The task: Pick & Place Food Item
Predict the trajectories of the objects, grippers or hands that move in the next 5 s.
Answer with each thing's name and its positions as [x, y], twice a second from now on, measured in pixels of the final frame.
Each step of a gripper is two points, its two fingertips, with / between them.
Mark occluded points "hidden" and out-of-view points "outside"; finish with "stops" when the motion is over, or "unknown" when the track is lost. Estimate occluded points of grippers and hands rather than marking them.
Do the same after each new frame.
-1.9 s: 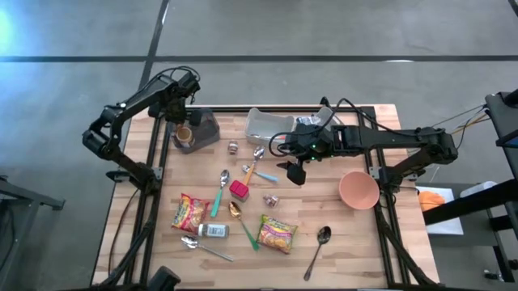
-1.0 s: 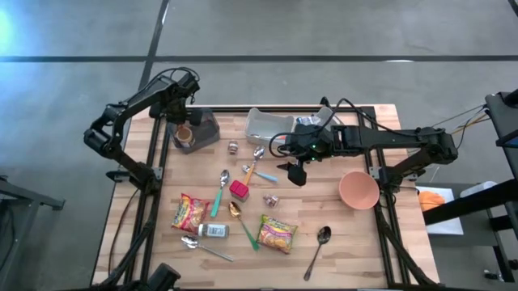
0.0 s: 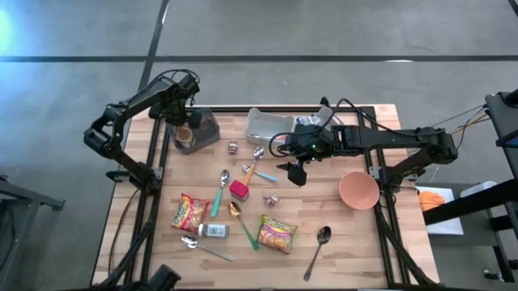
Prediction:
robot's left gripper: [178, 126]/[178, 126] [175, 125]/[181, 127] [173, 125]/[183, 127] [172, 123]/[184, 126] [171, 121]/[182, 125] [182, 136]/[191, 143] [194, 160]/[197, 171] [198, 171]/[208, 176] [209, 188]/[215, 191] [213, 188]/[219, 191] [215, 191]/[221, 194]

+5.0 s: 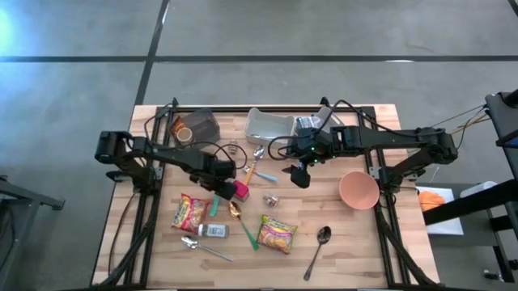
teal-handled spoon: [219, 192] [216, 194] [220, 186] [228, 153] [237, 123] [253, 110] [262, 113] [261, 122] [256, 129] [261, 121] [270, 108]
red snack packet: [190, 213] [178, 214] stops
translucent plastic bin: [270, 128] [270, 128] [270, 128] [270, 128] [270, 128] [270, 128] [270, 128] [264, 128] [258, 128] stops
pink-handled spoon: [270, 138] [270, 138] [270, 138] [270, 138] [270, 138] [270, 138] [270, 138] [265, 138] [259, 137] stops
robot's left gripper: [215, 191]/[221, 194] [217, 193]/[218, 193] [219, 183]/[220, 183] [233, 151]/[233, 152] [237, 120]/[238, 120] [255, 109]/[255, 109] [267, 113]/[267, 114] [262, 123]/[262, 124] [257, 131]/[257, 132] [260, 123]/[260, 123] [269, 109]/[269, 109]
robot's right gripper: [283, 171]/[286, 155] [283, 171]/[286, 155] [283, 171]/[286, 155] [283, 170]/[287, 155] [282, 166]/[288, 151] [282, 166]/[288, 152] [283, 169]/[289, 155] [283, 169]/[289, 155] [283, 169]/[289, 155] [282, 164]/[289, 150] [270, 141]/[279, 127]

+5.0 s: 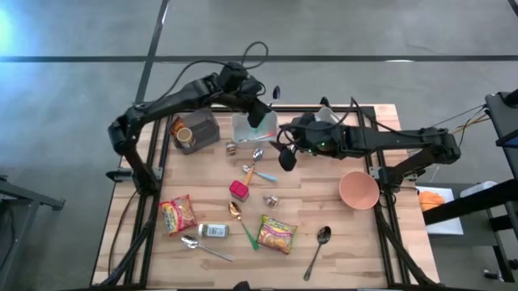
teal-handled spoon: [270, 108] [272, 114] [270, 107] [266, 107] [264, 106] [267, 105] [270, 105] [271, 101] [273, 98] [275, 94] [253, 100]
robot's left gripper: [269, 109]/[269, 109] [274, 114]/[274, 114] [271, 107]/[272, 108] [273, 110]/[273, 111] [265, 103]/[265, 103] [268, 102]/[268, 102] [271, 105]/[272, 106] [271, 105]/[271, 106] [269, 103]/[272, 109] [247, 94]/[251, 102] [230, 107]/[234, 114]
robot's right gripper: [270, 141]/[279, 127] [267, 138]/[274, 124] [274, 131]/[280, 116] [273, 127]/[278, 113] [272, 132]/[276, 116] [268, 122]/[270, 108] [262, 122]/[264, 109] [262, 117]/[262, 115] [262, 120]/[263, 117] [268, 102]/[269, 100] [253, 110]/[254, 108]

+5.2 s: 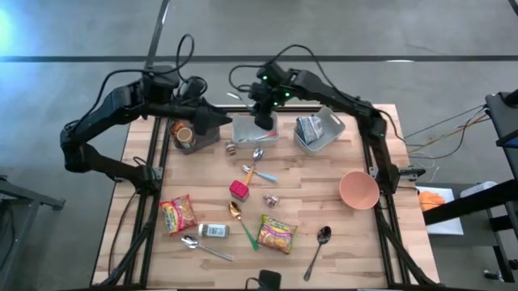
teal-handled spoon: [246, 106] [249, 112] [251, 118] [262, 128] [262, 130] stops
translucent plastic bin: [255, 129] [255, 129] [256, 129] [261, 130] [262, 130] [262, 131] [262, 131] [262, 131] [262, 131] [264, 131] [266, 131]
robot's right gripper: [251, 115]/[252, 113] [255, 122]/[255, 120] [258, 124]/[258, 122] [266, 135]/[267, 133] [266, 138]/[267, 136] [267, 139]/[267, 137] [267, 141]/[268, 135] [265, 140]/[266, 134] [267, 140]/[267, 138] [271, 135]/[271, 133] [272, 136]/[273, 134]

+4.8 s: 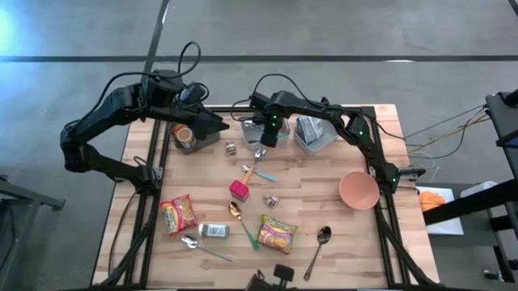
robot's left gripper: [222, 120]/[229, 127] [222, 120]/[228, 127] [222, 120]/[228, 127] [220, 122]/[227, 129] [220, 122]/[225, 132] [218, 123]/[223, 135] [219, 122]/[222, 136] [219, 122]/[222, 136] [214, 127]/[218, 141] [212, 135]/[215, 148] [211, 136]/[214, 148]
robot's right gripper: [270, 134]/[271, 132] [273, 138]/[274, 137] [273, 142]/[276, 133] [273, 140]/[276, 130] [284, 146]/[288, 135] [311, 173]/[319, 165] [319, 216]/[331, 212] [310, 240]/[316, 240] [314, 256]/[319, 256] [311, 251]/[325, 251] [311, 251]/[326, 250]

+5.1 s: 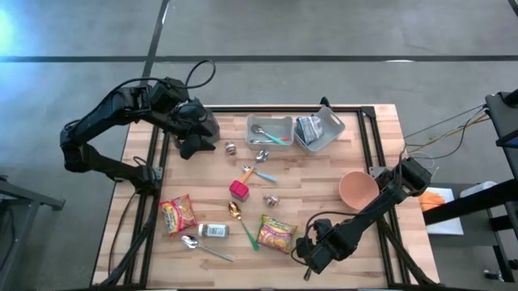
black spoon: [318, 251] [319, 251] [320, 251] [318, 226] [307, 165] [292, 124] [274, 119] [267, 121] stops
robot's right gripper: [310, 250]/[325, 250] [315, 247]/[324, 247] [318, 247]/[319, 247] [317, 223]/[317, 223] [305, 148]/[306, 148] [290, 120]/[290, 120] [270, 118]/[270, 118] [262, 123]/[262, 123] stops

